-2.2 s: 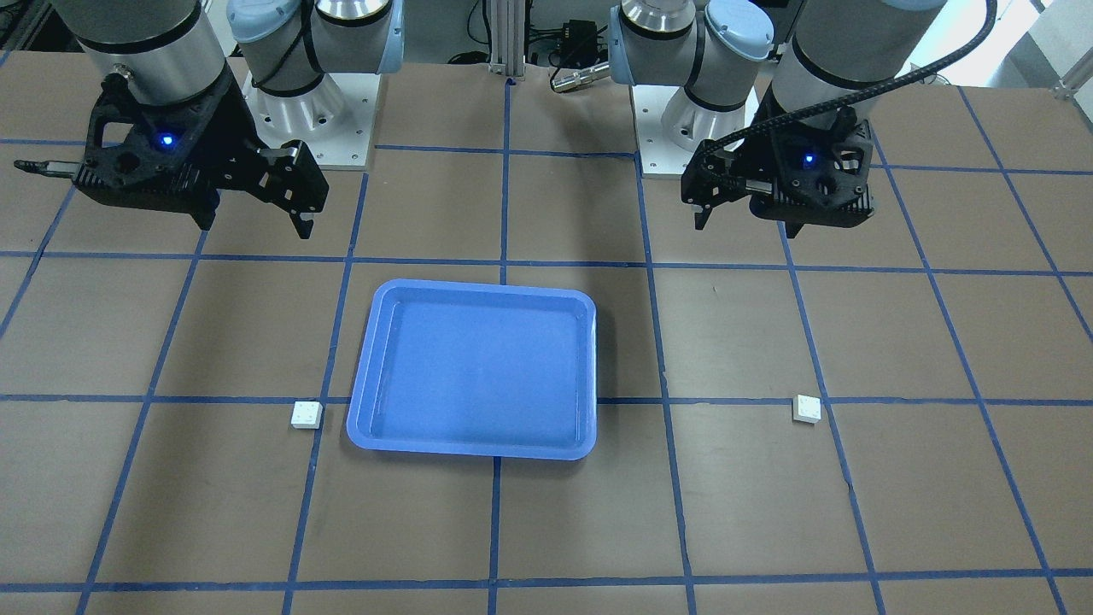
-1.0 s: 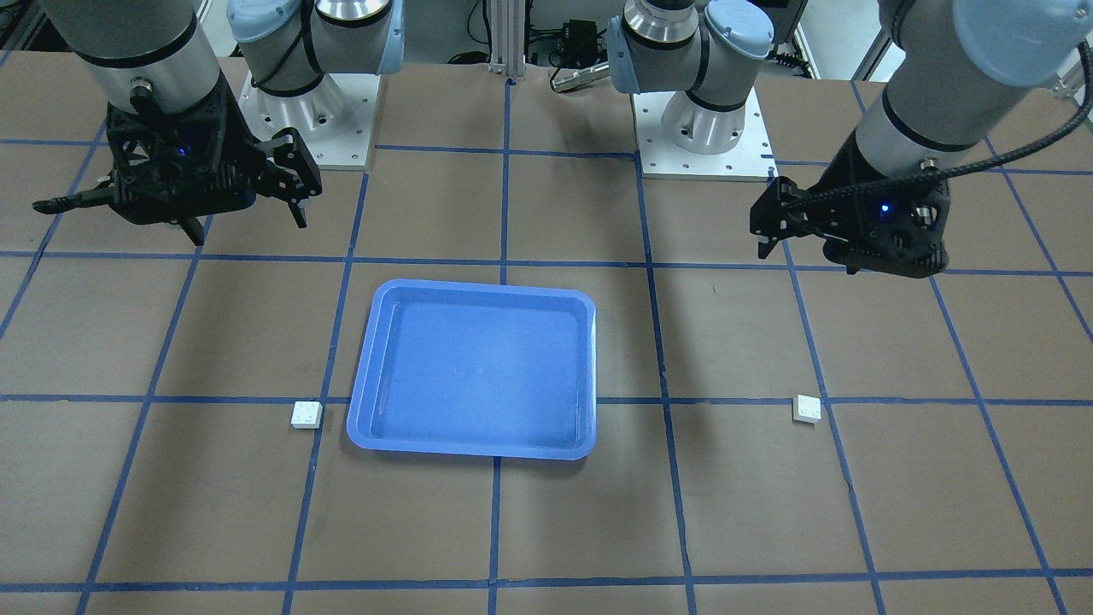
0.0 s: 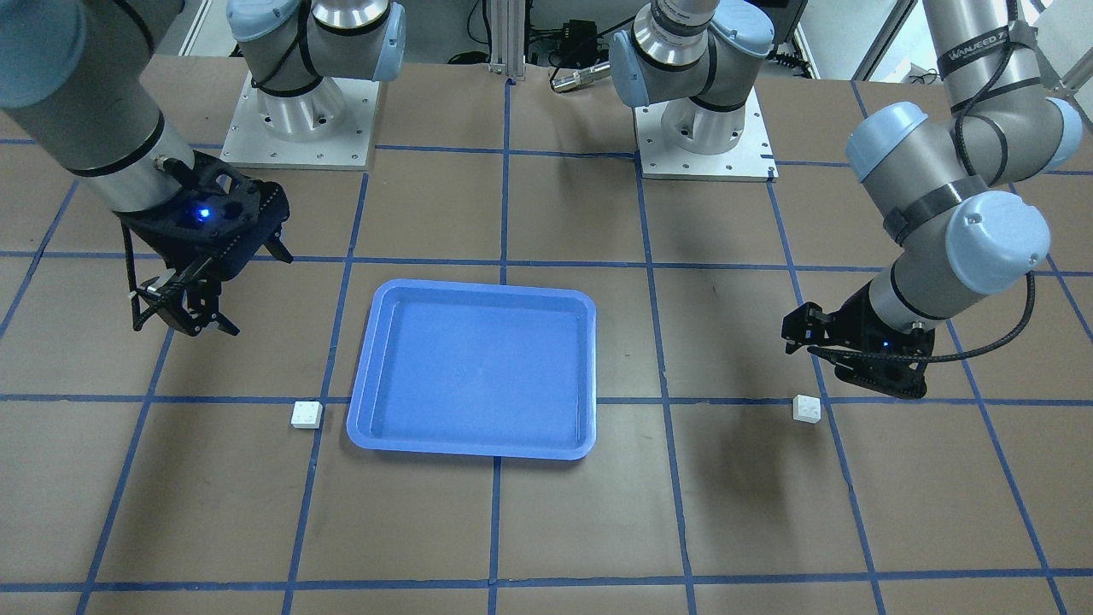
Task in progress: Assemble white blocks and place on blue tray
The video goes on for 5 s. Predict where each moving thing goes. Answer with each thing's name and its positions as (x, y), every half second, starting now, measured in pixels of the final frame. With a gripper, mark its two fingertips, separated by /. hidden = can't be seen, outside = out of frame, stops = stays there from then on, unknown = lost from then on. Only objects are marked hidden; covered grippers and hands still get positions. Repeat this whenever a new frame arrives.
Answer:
small white block: (306, 415) (306, 415) (306, 415) (306, 415) (306, 415) (306, 415) (315, 403) (324, 391) (333, 380) (342, 376) (358, 372)
robot's left gripper: (845, 373)/(784, 355) (837, 397)/(778, 380) (834, 407)/(781, 393) (831, 415)/(785, 404) (820, 414)/(795, 409) (824, 413)/(800, 408) (782, 410)/(756, 406) (682, 400)/(656, 397) (587, 374)/(562, 370) (530, 353)/(506, 349) (501, 355)/(478, 351)
robot's right gripper: (276, 276)/(232, 344) (250, 329)/(226, 399) (273, 366)/(256, 433) (302, 374)/(287, 436) (310, 377)/(296, 437) (312, 394)/(303, 431) (308, 404)/(302, 428) (306, 389)/(299, 413) (335, 366)/(329, 390) (348, 363)/(343, 387) (352, 364)/(347, 388)

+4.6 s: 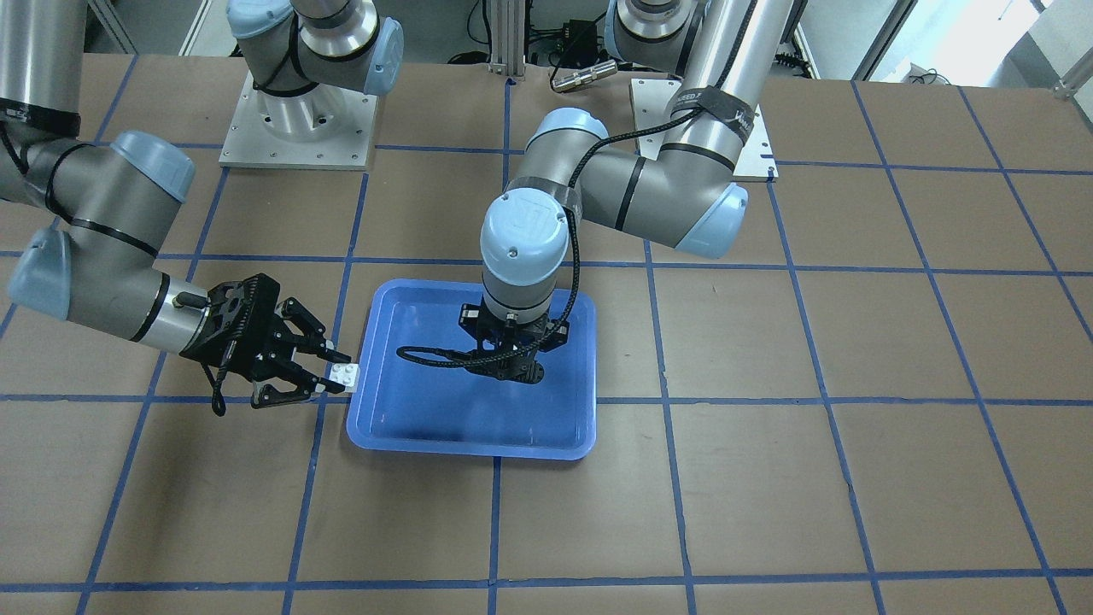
small white block: (343, 376) (360, 371) (377, 366) (397, 360) (420, 352) (437, 347) (441, 347) (446, 347) (451, 350) stops
robot's left gripper: (524, 352)/(500, 348) (498, 356)/(476, 351) (492, 357)/(469, 353) (494, 357)/(466, 352) (508, 356)/(452, 348) (546, 362)/(484, 353) (625, 367)/(558, 360) (692, 337)/(620, 334) (751, 289)/(675, 289) (781, 251)/(704, 251) (789, 239)/(710, 237)
robot's right gripper: (349, 363)/(344, 387) (353, 364)/(348, 388) (381, 357)/(378, 380) (406, 347)/(402, 369) (428, 335)/(424, 356) (444, 329)/(441, 350) (449, 332)/(446, 353) (450, 335)/(446, 355) (455, 338)/(452, 359) stops

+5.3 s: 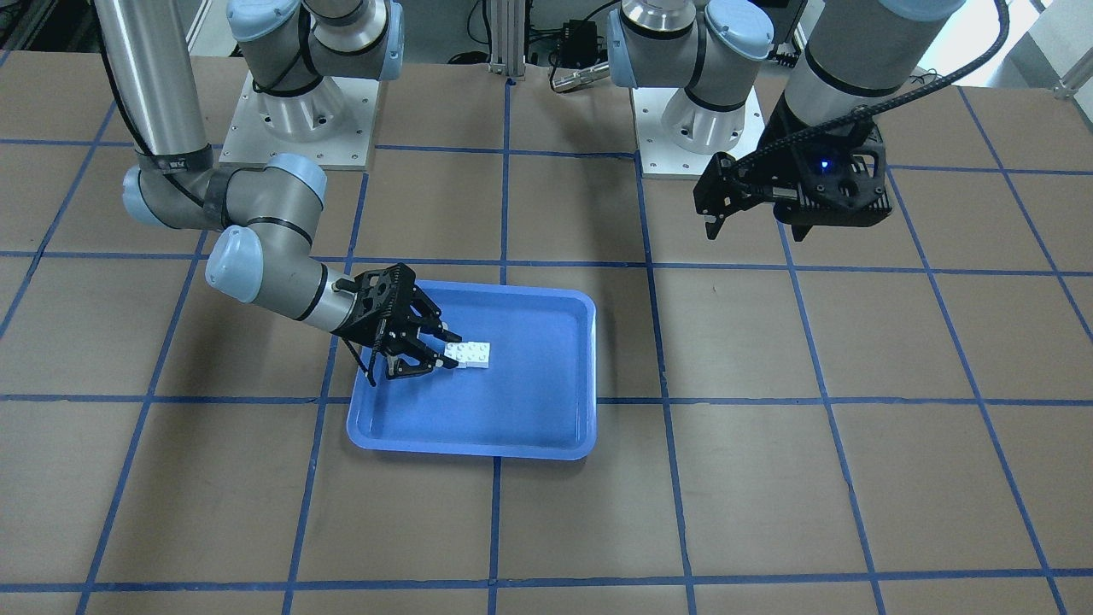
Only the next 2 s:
robot's right gripper: (459, 343)/(456, 363) (459, 331)/(452, 371) (454, 337)/(436, 394) (411, 323)/(372, 385) (335, 246)/(265, 293)

